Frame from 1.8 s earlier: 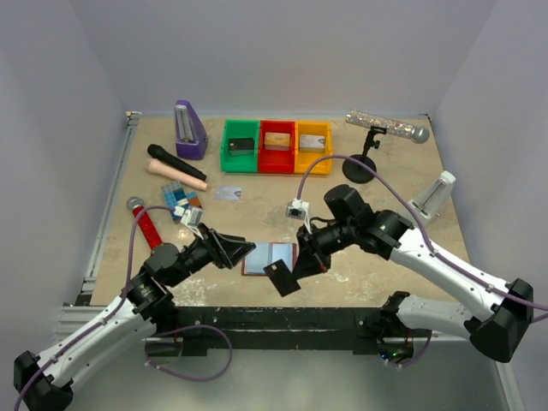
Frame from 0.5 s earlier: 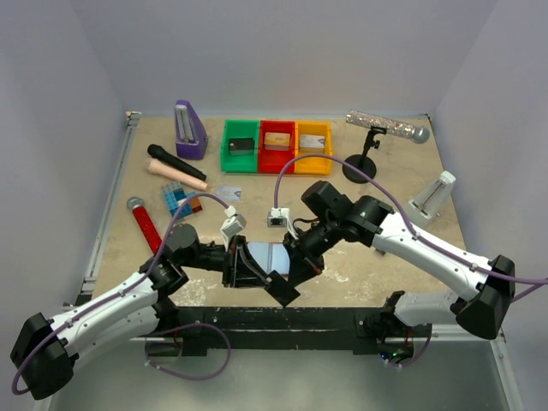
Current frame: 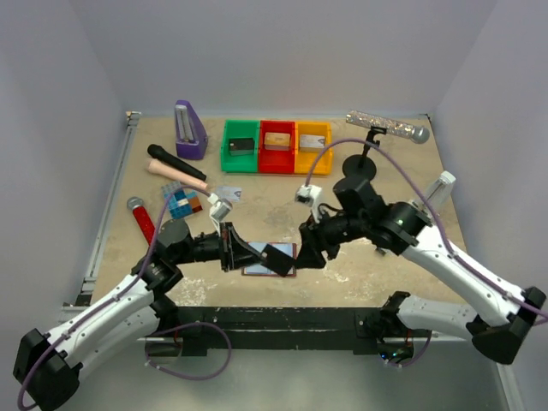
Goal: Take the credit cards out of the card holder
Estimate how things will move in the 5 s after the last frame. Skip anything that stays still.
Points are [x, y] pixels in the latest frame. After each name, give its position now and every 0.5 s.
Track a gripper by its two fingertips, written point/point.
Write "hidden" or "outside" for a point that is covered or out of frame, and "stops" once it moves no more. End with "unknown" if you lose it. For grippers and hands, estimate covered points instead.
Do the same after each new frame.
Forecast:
black credit card: [277, 259] [261, 205] [262, 200] [261, 197] stops
robot's left gripper: [265, 258]/[265, 258] [254, 205]/[254, 205] [257, 202]/[257, 202] [253, 192]/[253, 192] [251, 195]/[252, 195] [246, 197]/[249, 194] [239, 192]/[244, 188] [222, 239]/[240, 227] [231, 260]/[250, 252] [235, 262]/[253, 256] [245, 262]/[263, 258]
robot's right gripper: [295, 266]/[302, 254] [306, 254]/[317, 248] [301, 256]/[310, 251] [299, 257]/[309, 252] [298, 258]/[308, 253] [298, 259]/[308, 254] [298, 258]/[309, 253] [299, 260]/[320, 257] [306, 261]/[321, 262] [304, 257]/[305, 257] [302, 262]/[302, 262]

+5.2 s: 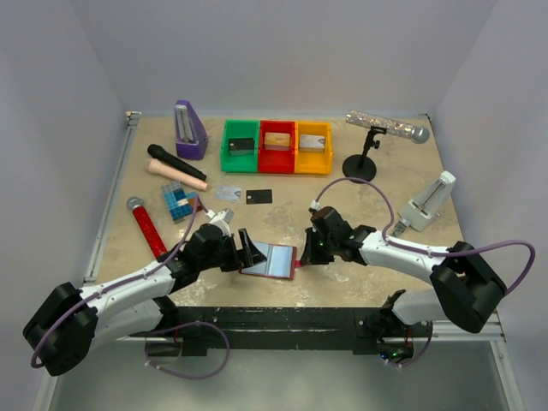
robot's left gripper: [247, 261]/[265, 258] [248, 263]/[267, 259] [261, 265]/[279, 264] [281, 260]/[299, 266] [245, 259]/[268, 261] [244, 263]/[267, 264] [250, 263]/[272, 265] [252, 262]/[273, 264] [246, 258]/[268, 259] [249, 261]/[270, 263] [261, 264]/[280, 268]

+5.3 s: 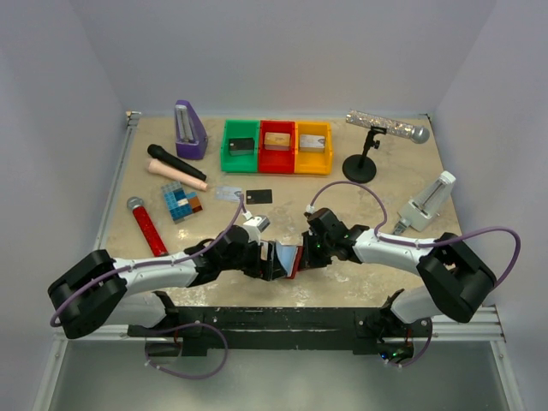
robot's left gripper: [268, 267]/[286, 273] [284, 266]/[300, 275] [284, 258]/[300, 269] [254, 251]/[259, 251] [256, 256]/[257, 256] [255, 260]/[255, 260] [250, 254]/[250, 254] [252, 258]/[252, 258] stops
robot's right gripper: [300, 267]/[300, 267] [300, 267]/[300, 267] [308, 265]/[319, 264] [293, 256]/[295, 255] [282, 270]/[284, 270] [282, 268]/[286, 268] [281, 257]/[291, 257] [268, 259]/[276, 260] stops

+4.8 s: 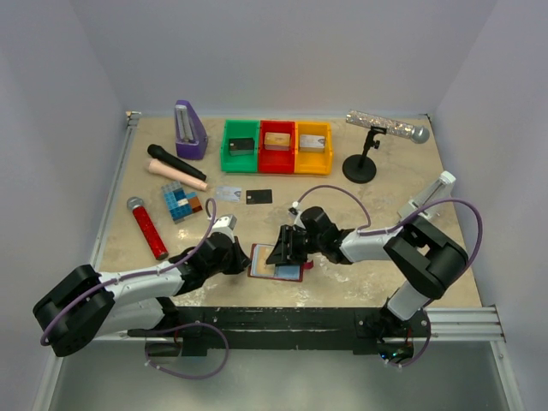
robot's left gripper: [250, 260]/[250, 260] [250, 260]/[250, 260] [250, 260]/[250, 260] [250, 260]/[250, 260] [252, 259]/[252, 259] [253, 259]/[253, 259] [252, 259]/[252, 259] [248, 260]/[248, 260] [262, 263]/[262, 263] stops

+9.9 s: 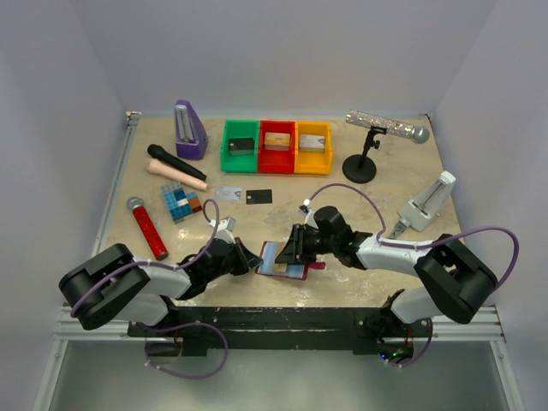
gold credit card: [283, 258] [286, 259] [286, 259] [288, 259] [291, 259] [283, 275] [285, 292] [285, 296] [283, 294] [276, 278] [264, 249]
red card holder with clear sleeves: [283, 260] [282, 262] [279, 261] [273, 262] [268, 262] stops
robot's left gripper: [260, 259]/[260, 259] [257, 259]/[257, 259] [255, 259]/[255, 259] [251, 261]/[251, 261] [243, 264]/[243, 264] [244, 249]/[258, 254] [262, 262]/[264, 273] [272, 276]/[272, 283] [275, 285]/[275, 285] [269, 272]/[269, 272] [252, 245]/[252, 245]
robot's right gripper: [275, 261]/[279, 262] [279, 263]/[283, 264] [281, 262]/[283, 263] [284, 264]/[284, 264] [289, 265]/[289, 265] [282, 276]/[282, 276] [290, 300]/[290, 300] [289, 302]/[289, 302] [285, 299]/[285, 299] [283, 294]/[288, 278] [280, 263]/[289, 257]

